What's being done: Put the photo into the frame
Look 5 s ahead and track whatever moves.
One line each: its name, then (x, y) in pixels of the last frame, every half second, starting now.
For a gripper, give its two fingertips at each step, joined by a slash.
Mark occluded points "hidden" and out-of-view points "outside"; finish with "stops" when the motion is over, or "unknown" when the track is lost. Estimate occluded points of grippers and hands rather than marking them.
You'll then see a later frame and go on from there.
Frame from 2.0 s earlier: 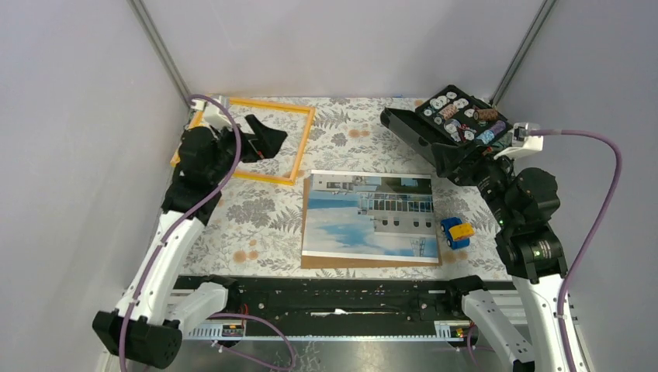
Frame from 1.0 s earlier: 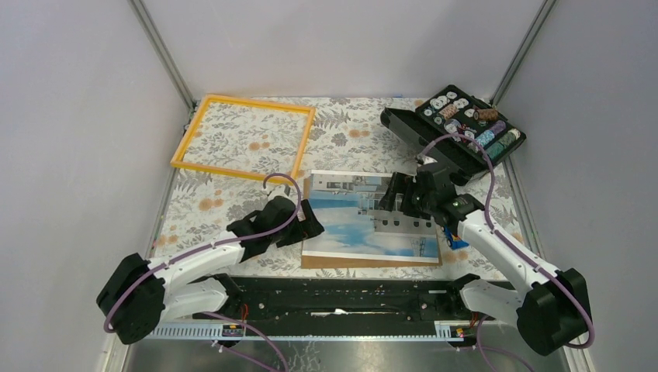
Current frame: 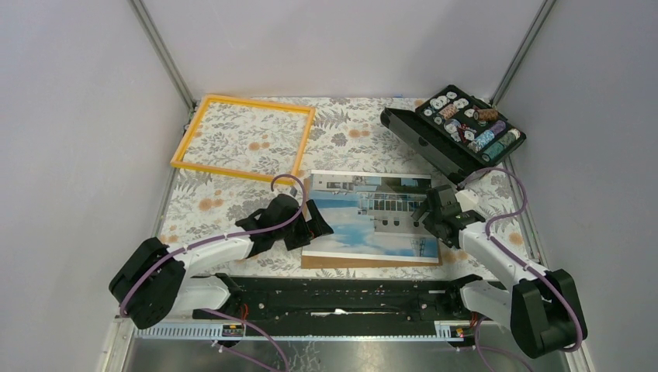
robot's left gripper: (310, 241)/(332, 231) (306, 240)/(329, 229) (309, 240)/(331, 229) (309, 238)/(331, 228) (307, 239)/(329, 229) (302, 237)/(326, 228) (294, 238)/(319, 229) (286, 235)/(313, 228) stops
robot's right gripper: (420, 216)/(442, 234) (422, 217)/(445, 235) (424, 219)/(447, 236) (423, 219)/(447, 235) (425, 220)/(449, 236) (415, 215)/(438, 230) (408, 214)/(429, 229) (403, 225)/(422, 240) (396, 236)/(414, 251) (393, 233)/(409, 245) (390, 221)/(401, 229)

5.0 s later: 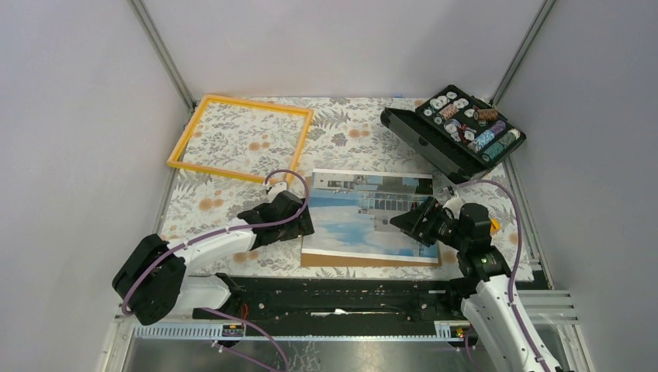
clear plastic sheet: (370, 214) (369, 213) (367, 213) (367, 213) (367, 213) (367, 213) (367, 213) (365, 210) (337, 181) (275, 150) (251, 139)
robot's left gripper: (284, 234)/(311, 227) (289, 234)/(315, 227) (299, 211)/(323, 202) (291, 196)/(313, 184) (303, 244)/(312, 217) (338, 242)/(343, 218) (344, 222)/(344, 212) (347, 214)/(347, 214) (343, 192)/(343, 192) (277, 160)/(277, 160) (249, 153)/(249, 153)
robot's right gripper: (390, 220)/(400, 228) (393, 221)/(396, 225) (394, 227)/(394, 227) (402, 219)/(402, 219) (400, 219)/(400, 219) (400, 218)/(400, 218) (400, 218)/(400, 218) (401, 217)/(401, 227) (406, 214)/(418, 233) (415, 203)/(437, 213) (411, 203)/(434, 213)

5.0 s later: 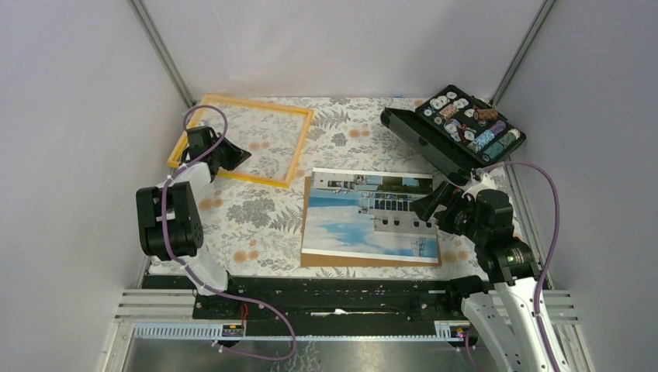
robot's left gripper: (249, 153)/(249, 153) (240, 153)/(240, 153) (241, 152)/(241, 152) (242, 152)/(242, 152) (244, 155)/(244, 155) (241, 161)/(245, 147) (236, 167)/(244, 144) (236, 180)/(248, 157) (243, 169)/(263, 153) (265, 163)/(293, 157) (247, 165)/(278, 158)
robot's right gripper: (411, 203)/(434, 213) (411, 202)/(434, 211) (410, 201)/(434, 210) (409, 201)/(433, 210) (409, 201)/(433, 210) (409, 202)/(432, 211) (409, 203)/(432, 212) (400, 206)/(424, 211) (348, 199)/(372, 202) (304, 165)/(323, 173) (300, 165)/(311, 169)

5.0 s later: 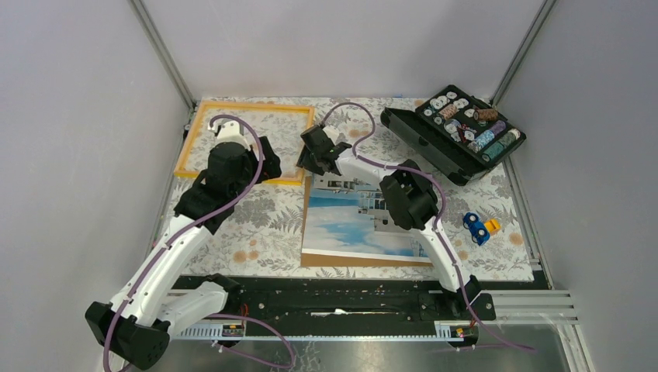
yellow picture frame: (247, 142) (248, 143) (253, 146) (260, 149) stops
photo of building and sky: (371, 214) (371, 214) (376, 217) (383, 224) stops
brown backing board: (369, 221) (369, 221) (373, 225) (380, 231) stops
clear plastic sheet: (247, 142) (248, 143) (253, 146) (260, 149) stops
robot's left gripper: (246, 165)/(277, 158) (240, 165)/(270, 157) (250, 170)/(279, 162) (213, 175)/(238, 157) (199, 177)/(214, 155) (189, 178)/(202, 155) (190, 168)/(203, 147) (191, 169)/(204, 147) (193, 168)/(204, 147) (208, 165)/(214, 149) (219, 164)/(218, 152)
robot's right gripper: (299, 164)/(311, 169) (302, 167)/(306, 168) (306, 179)/(310, 180) (297, 186)/(320, 189) (312, 201)/(333, 197) (321, 194)/(340, 193) stops

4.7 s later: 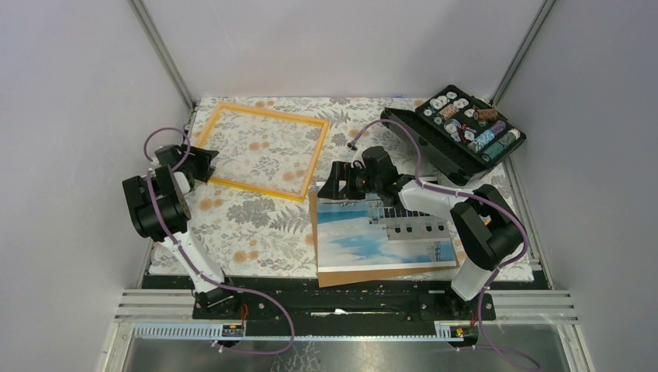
robot's left gripper: (214, 166)/(217, 152) (219, 161)/(218, 150) (232, 157)/(231, 152) (234, 162)/(234, 162) (233, 160)/(233, 160) (235, 158)/(235, 158) (234, 153)/(234, 153) (234, 151)/(234, 151) (235, 148)/(235, 148) stops
robot's right gripper: (319, 194)/(337, 194) (319, 196)/(337, 196) (319, 196)/(337, 197) (327, 193)/(348, 195) (338, 187)/(361, 188) stops

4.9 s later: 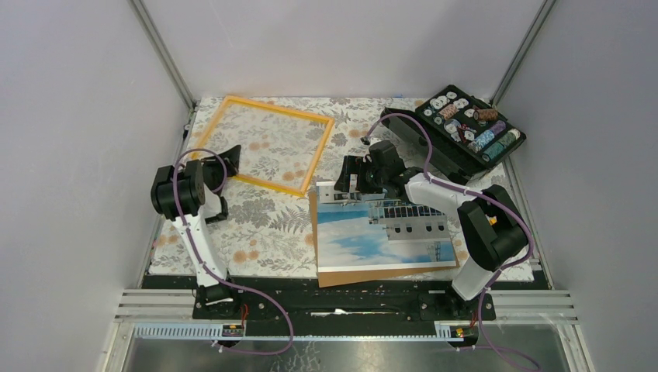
robot's left gripper: (238, 145)/(238, 145) (241, 149)/(241, 149) (243, 151)/(242, 150) (244, 156)/(241, 144) (241, 161)/(242, 136) (239, 169)/(243, 144) (232, 172)/(240, 148) (221, 141)/(242, 122) (242, 179)/(249, 158) (243, 181)/(245, 170) (234, 188)/(235, 184)
robot's right gripper: (335, 187)/(358, 188) (335, 187)/(357, 188) (335, 191)/(356, 193) (334, 190)/(356, 192) (333, 190)/(354, 191) (332, 189)/(353, 191) (332, 189)/(352, 191) (334, 190)/(355, 191) (344, 191)/(368, 190) (357, 192)/(383, 192) (360, 197)/(386, 196)

